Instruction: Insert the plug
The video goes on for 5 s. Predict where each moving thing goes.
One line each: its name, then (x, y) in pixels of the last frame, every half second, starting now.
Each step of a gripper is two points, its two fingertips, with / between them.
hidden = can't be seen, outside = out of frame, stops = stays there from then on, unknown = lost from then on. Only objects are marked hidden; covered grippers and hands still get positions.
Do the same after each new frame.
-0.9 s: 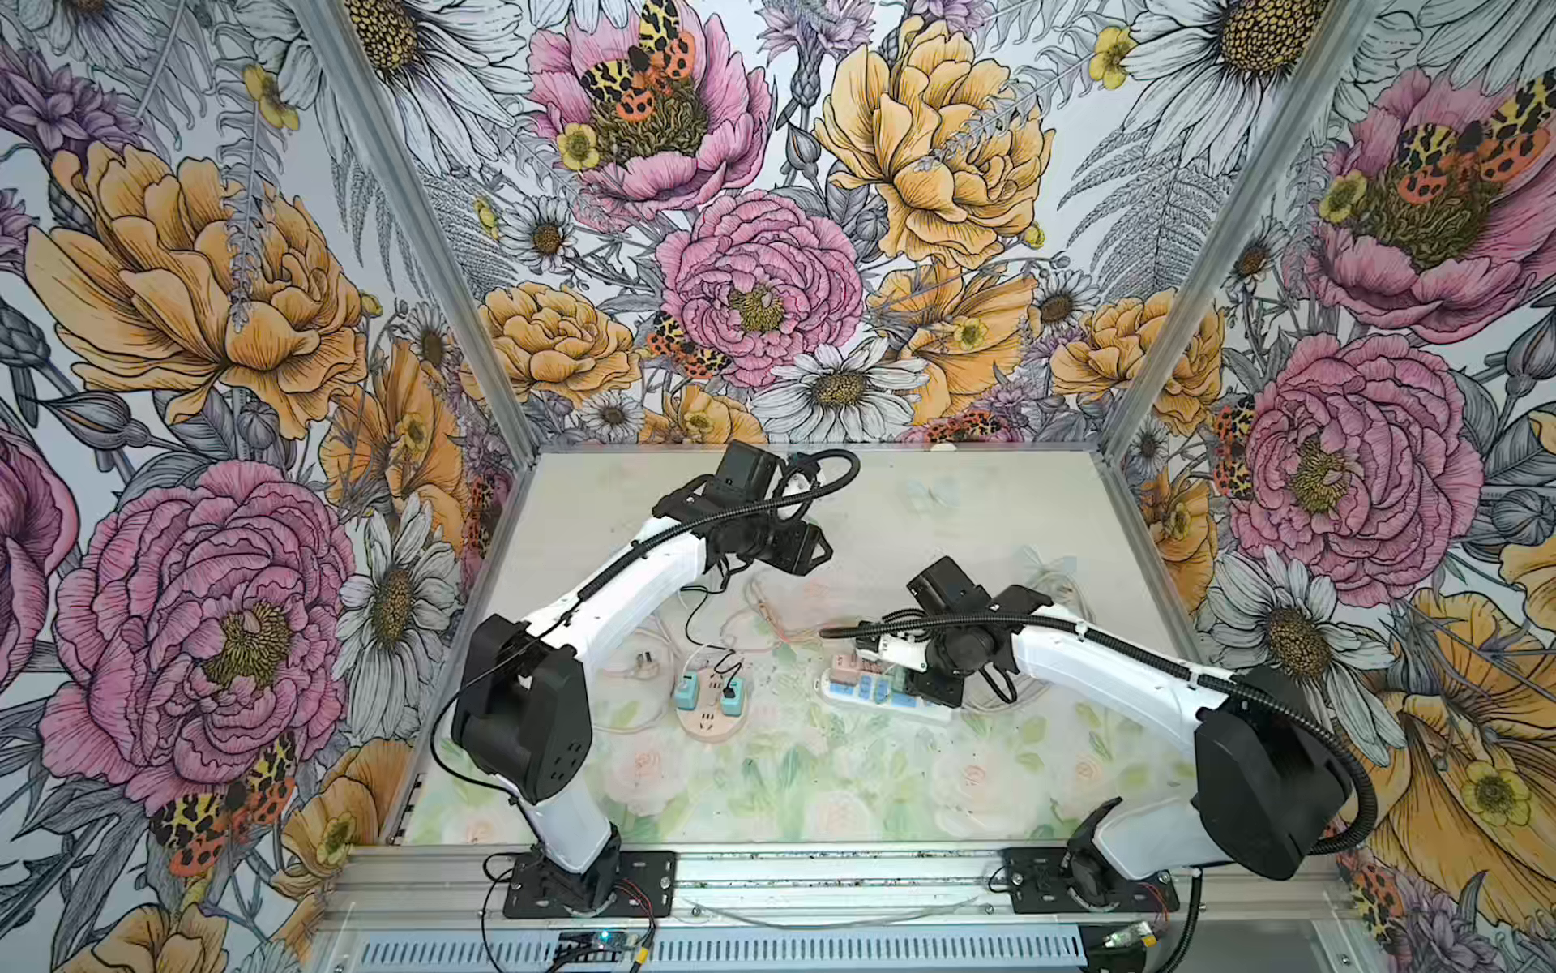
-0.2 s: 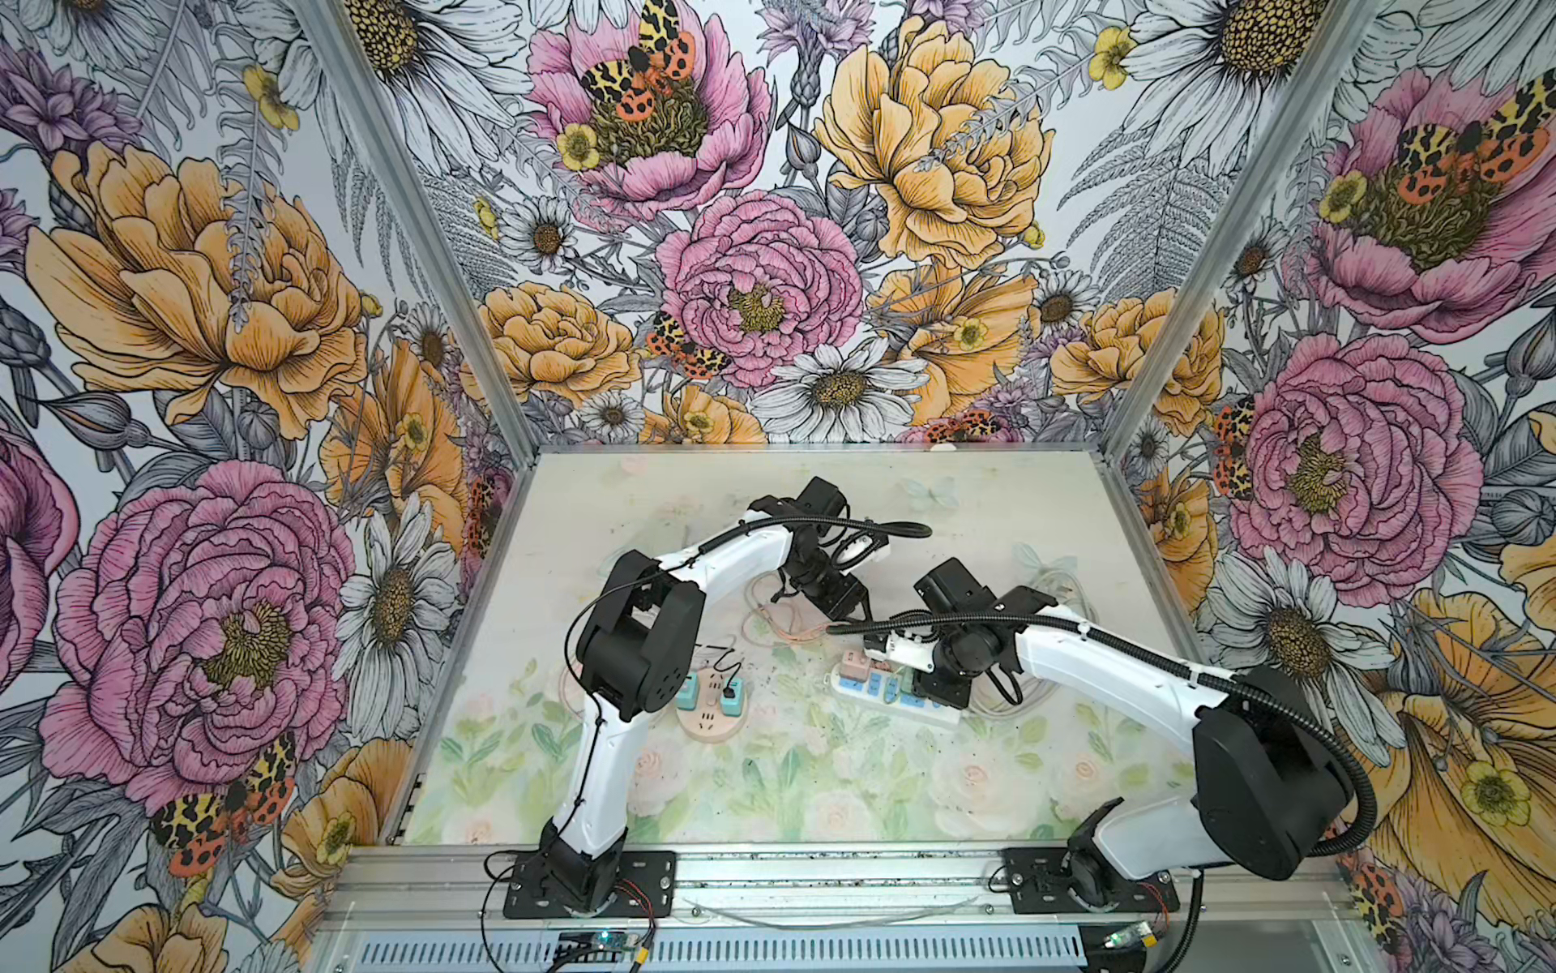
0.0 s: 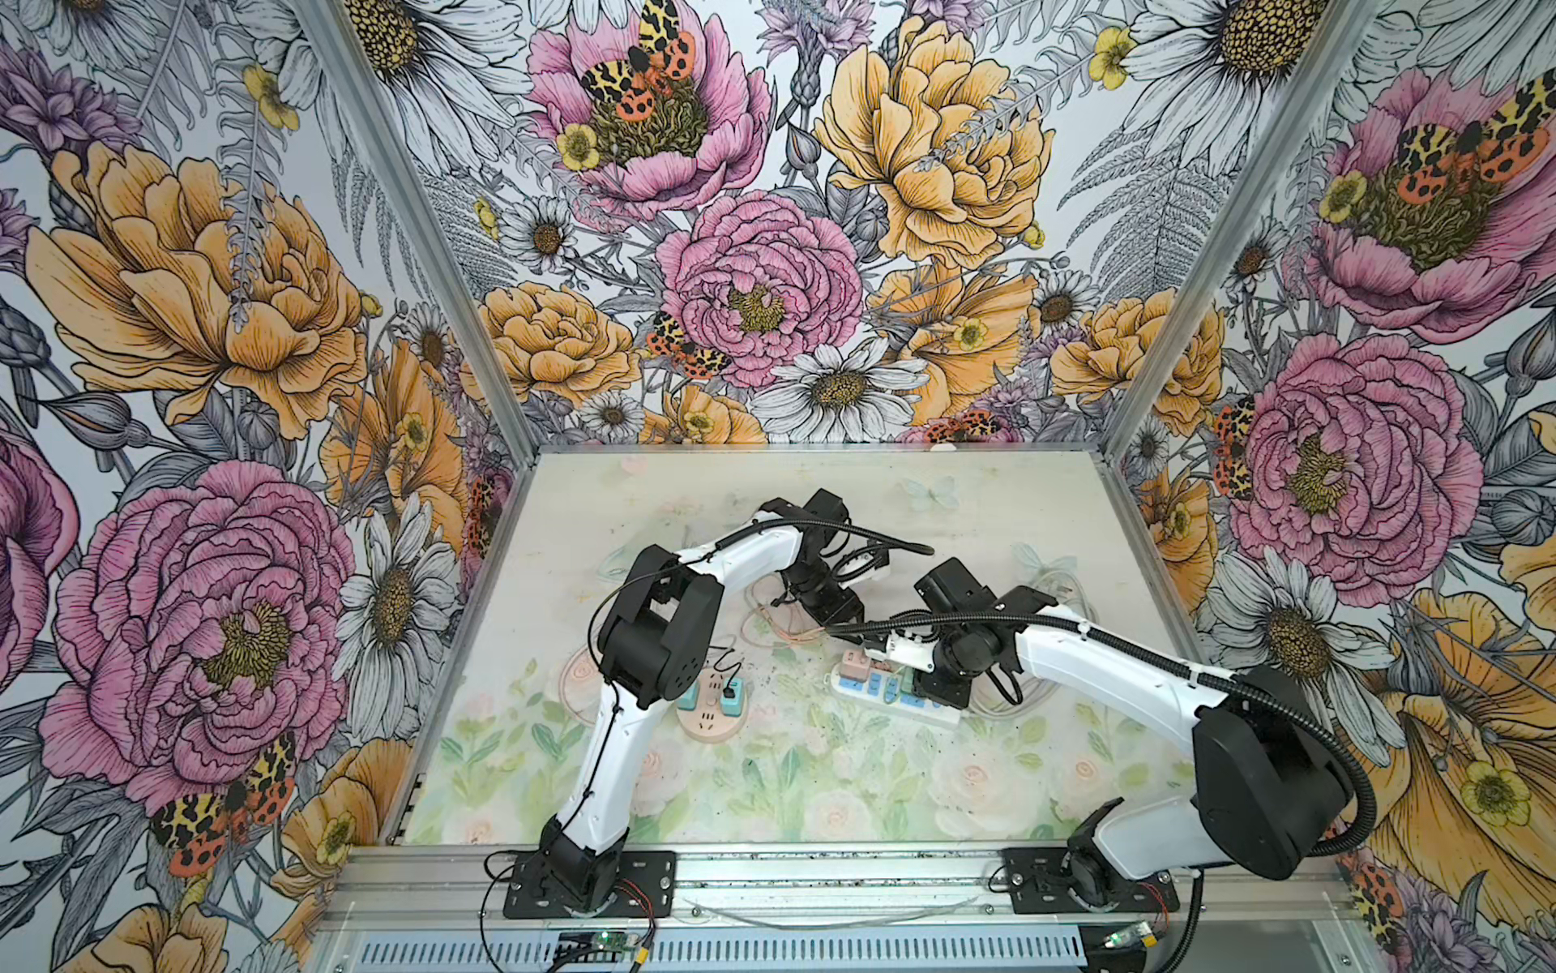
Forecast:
left gripper: (856, 632)/(866, 625) (864, 637)/(875, 631) (866, 630)/(879, 625) (861, 602)/(873, 595) (858, 590)/(870, 583) (860, 588)/(872, 581) (863, 585)/(875, 578) (860, 581)/(873, 572) (829, 580)/(844, 564) (735, 577)/(757, 563) (621, 580)/(647, 571)
right gripper: (912, 686)/(919, 669) (912, 686)/(919, 669) (911, 685)/(919, 668) (910, 682)/(917, 665) (909, 682)/(917, 665) (912, 681)/(921, 664) (919, 673)/(932, 650) (931, 654)/(954, 623) (947, 616)/(976, 590) (978, 576)/(1007, 565) (1030, 552)/(1055, 558)

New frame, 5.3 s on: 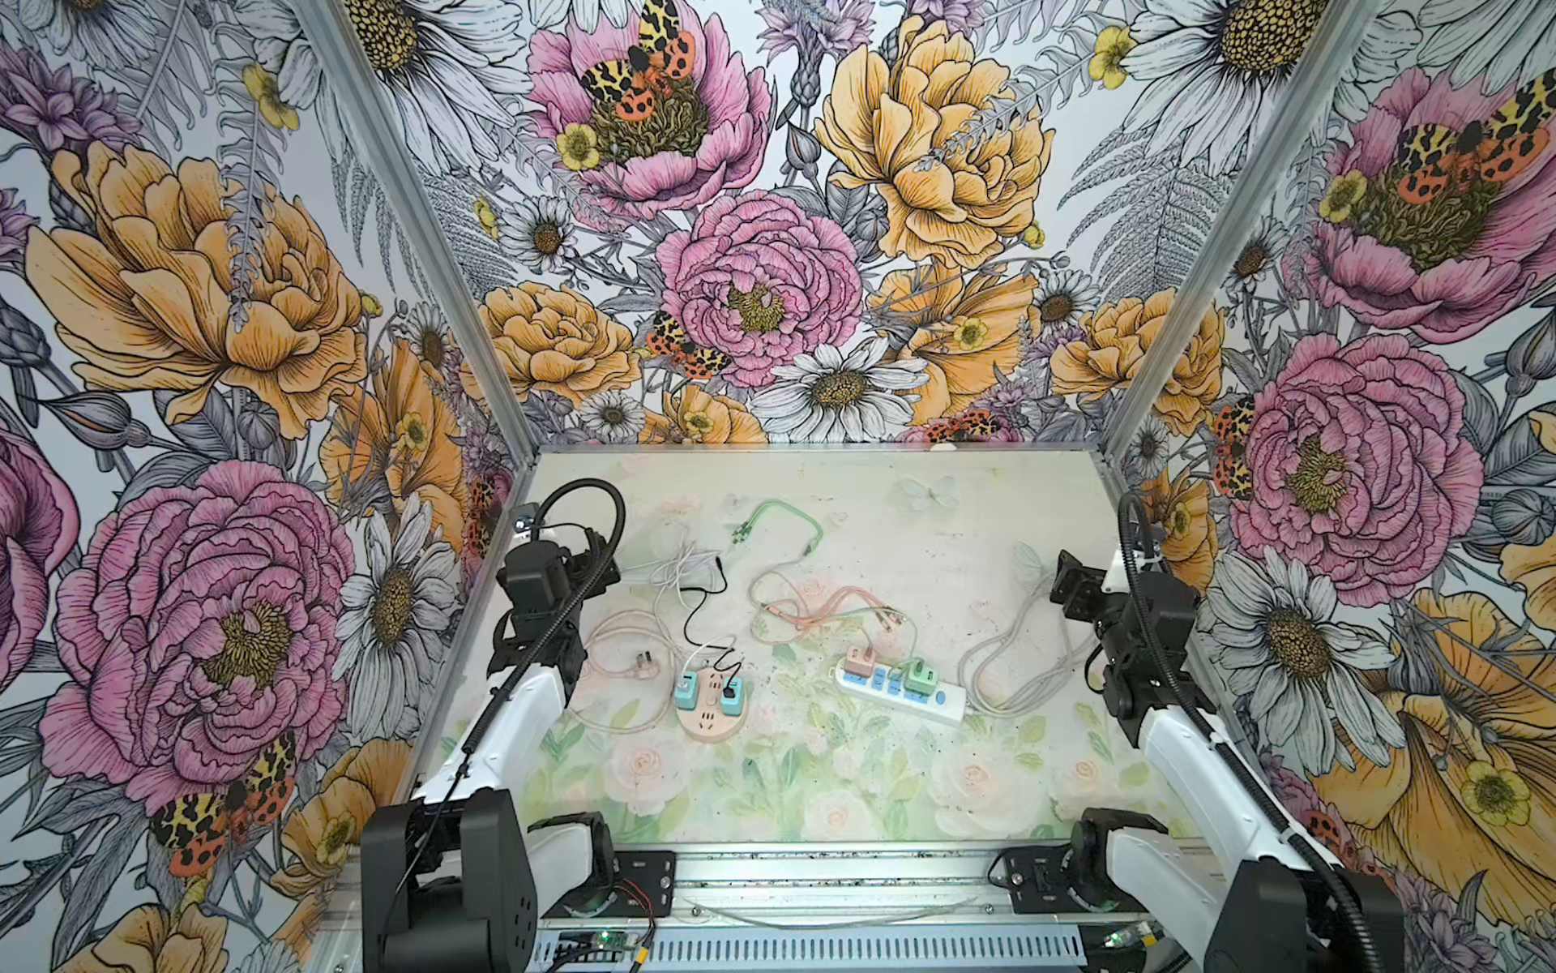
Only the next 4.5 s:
left gripper: (591, 586)/(618, 577) (591, 602)/(620, 593) (603, 605)/(634, 598) (625, 601)/(659, 596) stops
right gripper: (1060, 552)/(1082, 559) (1046, 572)/(1068, 579) (1038, 572)/(1061, 579) (1016, 569)/(1040, 577) stops

